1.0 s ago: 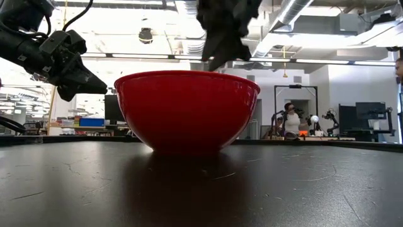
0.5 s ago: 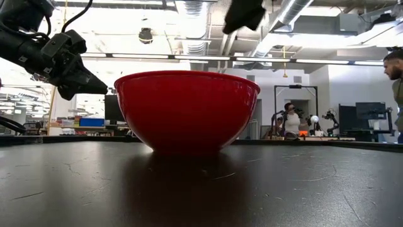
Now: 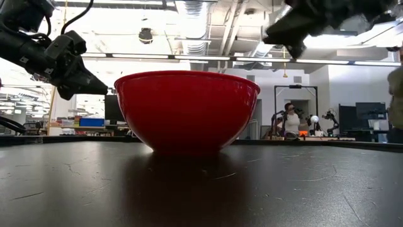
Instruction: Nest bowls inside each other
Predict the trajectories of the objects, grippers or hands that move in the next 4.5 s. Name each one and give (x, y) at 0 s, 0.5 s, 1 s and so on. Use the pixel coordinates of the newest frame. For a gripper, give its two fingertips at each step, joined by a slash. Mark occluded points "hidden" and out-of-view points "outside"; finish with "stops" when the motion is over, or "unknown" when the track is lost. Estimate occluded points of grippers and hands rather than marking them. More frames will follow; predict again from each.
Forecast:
left gripper: (107, 93)/(107, 88) (106, 95)/(107, 90) (106, 96)/(107, 90) (106, 96)/(107, 90) (110, 79)/(107, 75) (111, 85)/(108, 82) (111, 90)/(108, 88) stops
right gripper: (263, 42)/(266, 32) (298, 73)/(302, 64) (305, 74)/(308, 66) (310, 78)/(313, 71) stops

